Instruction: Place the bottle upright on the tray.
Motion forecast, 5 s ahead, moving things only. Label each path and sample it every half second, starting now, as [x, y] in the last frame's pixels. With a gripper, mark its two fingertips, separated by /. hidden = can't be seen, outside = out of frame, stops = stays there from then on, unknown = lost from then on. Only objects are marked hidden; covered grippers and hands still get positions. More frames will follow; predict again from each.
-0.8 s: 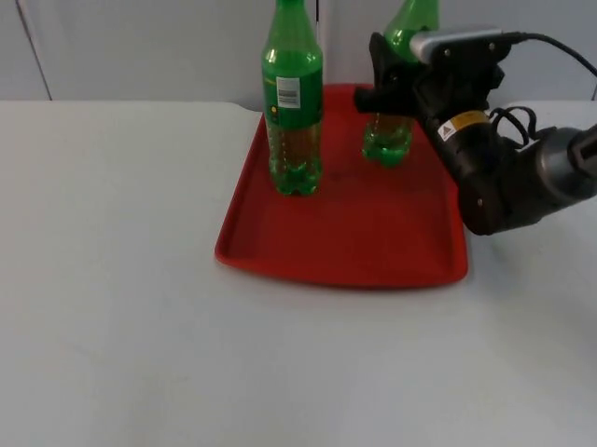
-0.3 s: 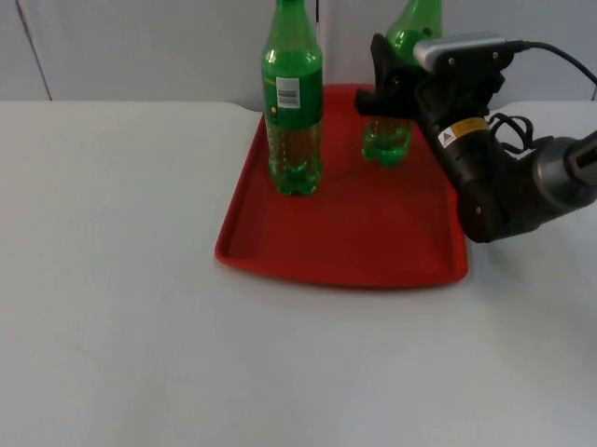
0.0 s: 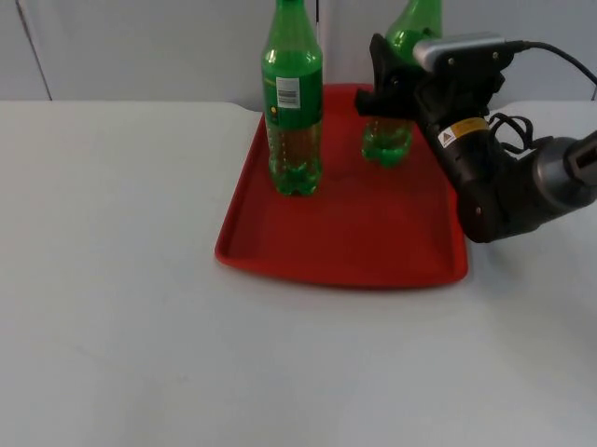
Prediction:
green plastic bottle: [401, 78] [395, 75] stops
robot's right gripper: [367, 54]/[404, 48] [355, 68]/[411, 59] [354, 68]/[412, 59] [349, 79]/[411, 68] [352, 89]/[414, 77] [389, 119]/[456, 108] [424, 116]/[497, 102] [470, 73]/[551, 59] [567, 53]/outside outside outside

